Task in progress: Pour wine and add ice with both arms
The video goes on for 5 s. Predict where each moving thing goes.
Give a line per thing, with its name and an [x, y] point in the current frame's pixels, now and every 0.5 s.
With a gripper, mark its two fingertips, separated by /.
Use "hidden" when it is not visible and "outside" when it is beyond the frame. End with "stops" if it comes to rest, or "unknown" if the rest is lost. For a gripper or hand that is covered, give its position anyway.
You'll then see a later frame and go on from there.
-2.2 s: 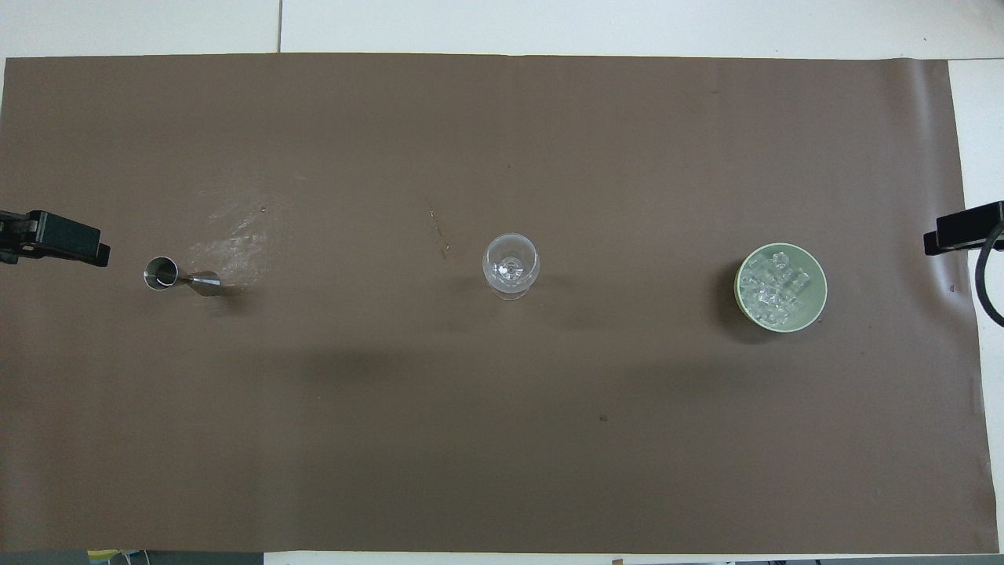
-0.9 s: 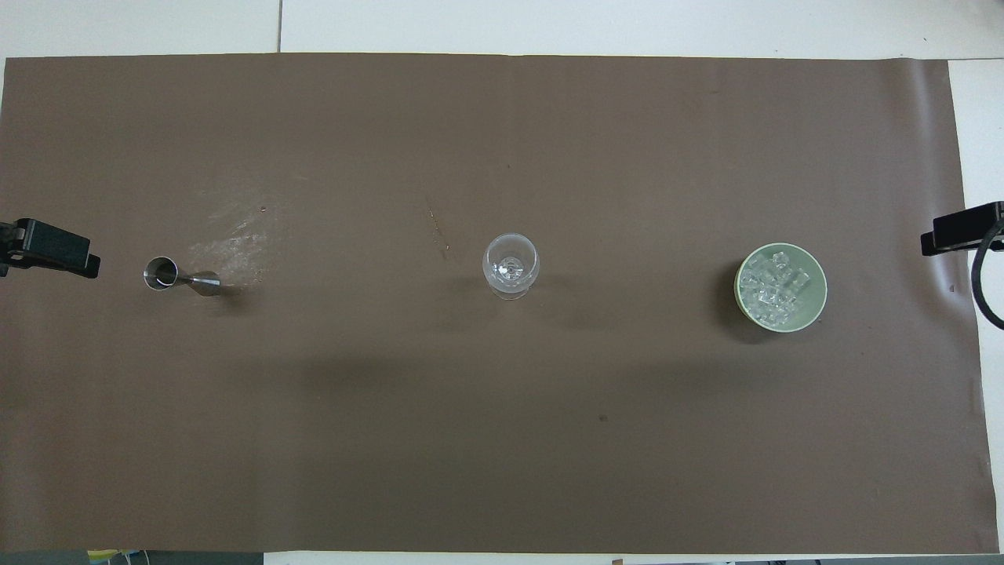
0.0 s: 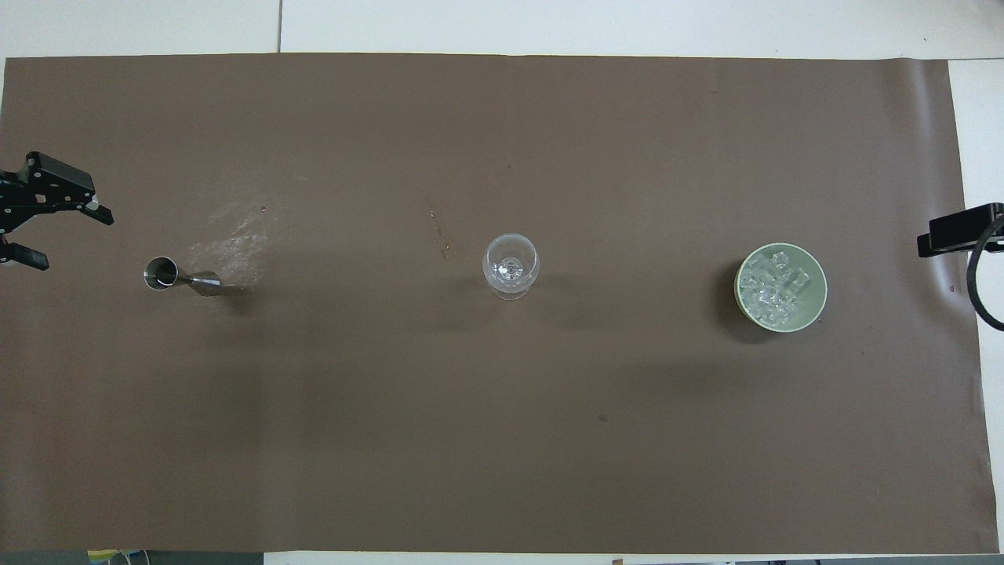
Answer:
robot's left gripper: [105, 218]/[45, 262] [103, 204]/[68, 264] [99, 191]/[90, 252] [123, 240]/[123, 296] [139, 268]/[154, 321] [156, 276]/[185, 322] [168, 266]/[201, 309] [175, 263]/[207, 304] [178, 262]/[206, 296] [181, 261]/[203, 289] [189, 266]/[197, 276]

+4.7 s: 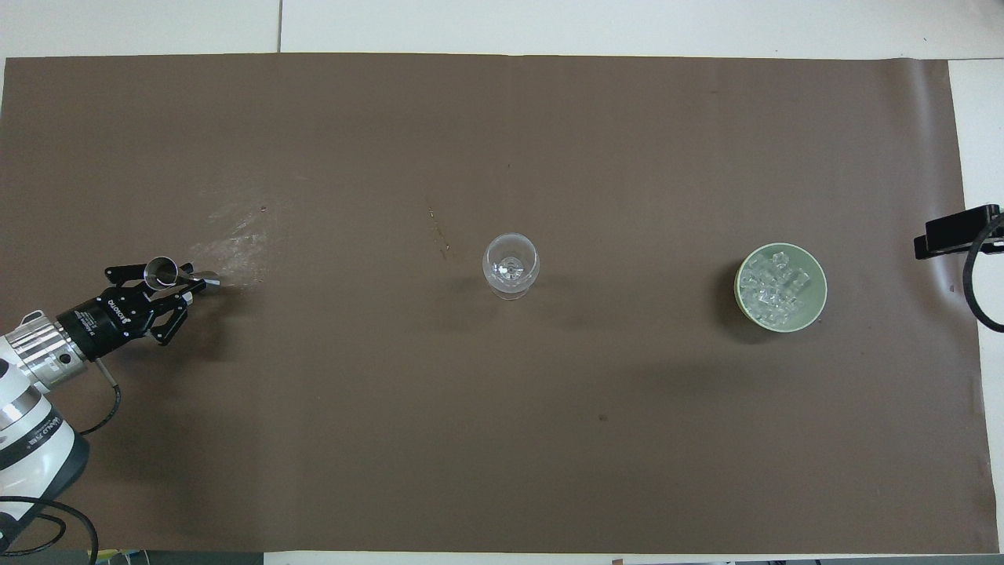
steel jigger: [179, 276] [174, 263] [201, 242] [289, 227] [387, 203] [448, 241] [460, 237] [476, 247] stops
robot's left gripper: [187, 265]/[201, 281] [183, 259]/[192, 269] [192, 226]/[202, 238] [302, 211]/[311, 225] [389, 204]/[395, 219] [441, 235]/[445, 252] [443, 228]/[445, 245] [462, 234]/[462, 250] [449, 240]/[447, 256] [450, 242]/[448, 257] [447, 229]/[443, 244]

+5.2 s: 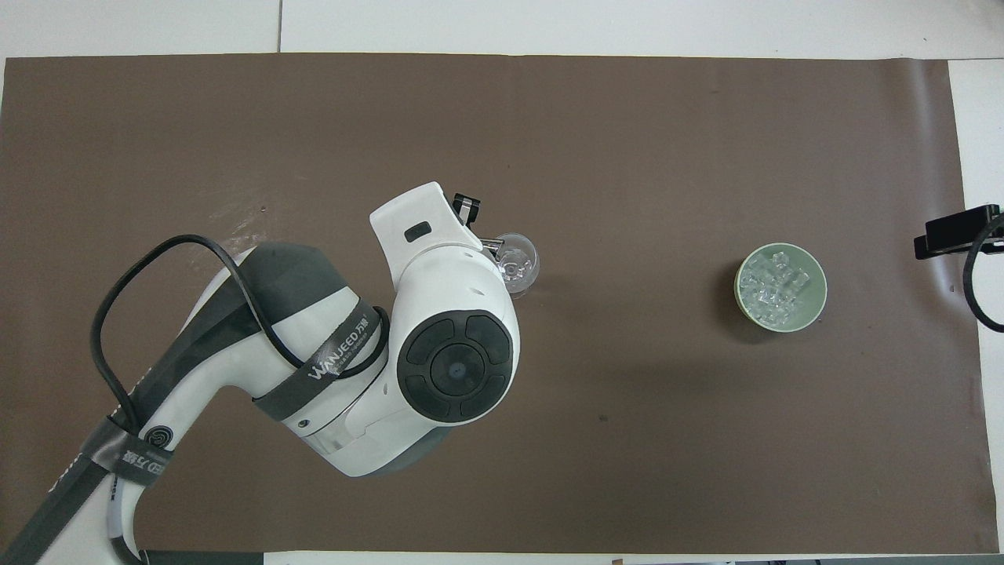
steel jigger: [479, 253] [489, 251] [492, 247] [483, 244] [431, 221] [340, 197] [224, 203] [189, 208] [182, 218] [191, 237] [191, 240]
robot's left gripper: [448, 227]/[444, 242] [459, 228]/[452, 242] [461, 225]/[455, 239] [460, 232]/[457, 248] [425, 213]/[425, 229] [337, 188]/[339, 203] [230, 199]/[235, 212] [195, 202]/[203, 213] [189, 211]/[198, 220] [197, 230]/[207, 239] [166, 222]/[207, 259]

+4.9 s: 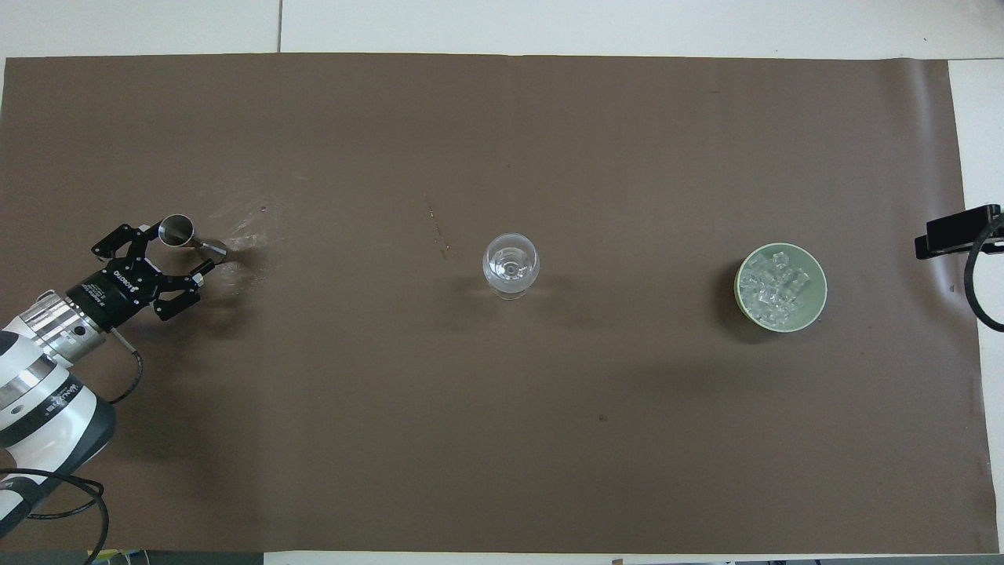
robot's left gripper: [169, 223]/[207, 258] [171, 236]/[206, 282] [151, 242]/[171, 298] [90, 229]/[86, 291] [59, 188]/[31, 250] [130, 172]/[74, 217] [140, 216]/[66, 235] [104, 250]/[21, 258] [103, 263]/[18, 268] stops
robot's right gripper: outside/[922, 245] outside/[928, 253] [982, 251]/[901, 256] [888, 262]/[820, 268] [811, 270]/[752, 273] [805, 284]/[758, 285] [796, 282]/[752, 282] stops

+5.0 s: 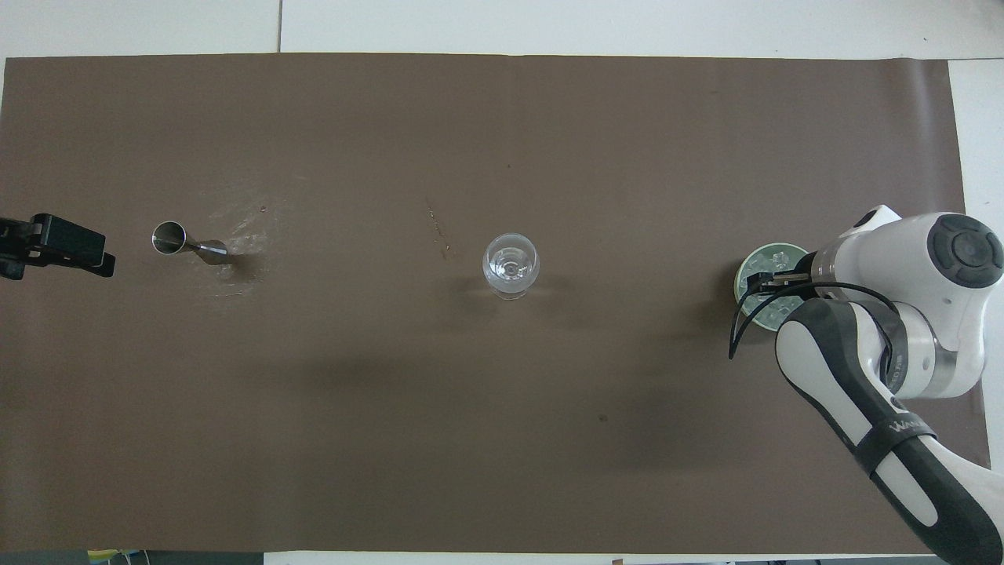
robot's right gripper: [791, 286]/[752, 287] [790, 289]/[753, 289] [787, 290]/[754, 290] [780, 291]/[758, 291] [776, 291]/[762, 291] [788, 272]/[773, 272] [758, 239]/[740, 237] [621, 237]/[600, 235] [522, 264]/[502, 263] [512, 259]/[494, 258] [519, 252]/[501, 250]

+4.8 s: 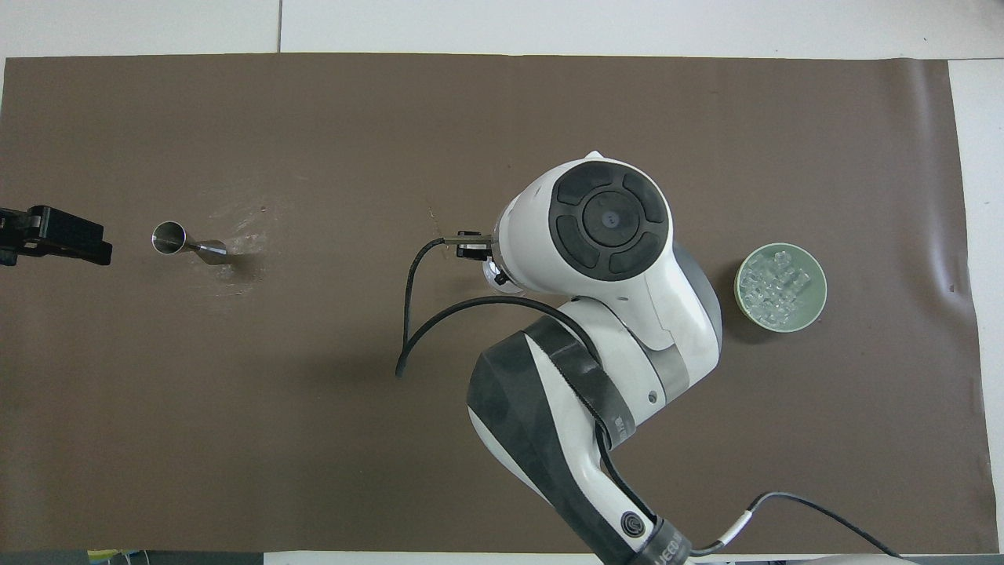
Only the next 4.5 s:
robot's right gripper: [515, 252]/[497, 250] [520, 255]/[502, 253] [526, 256]/[497, 254] [579, 236]/[542, 232] [825, 225]/[744, 217] [996, 274]/[909, 266] [996, 282]/[908, 277] [987, 278]/[902, 276] [976, 270]/[892, 269] [978, 259]/[893, 258]

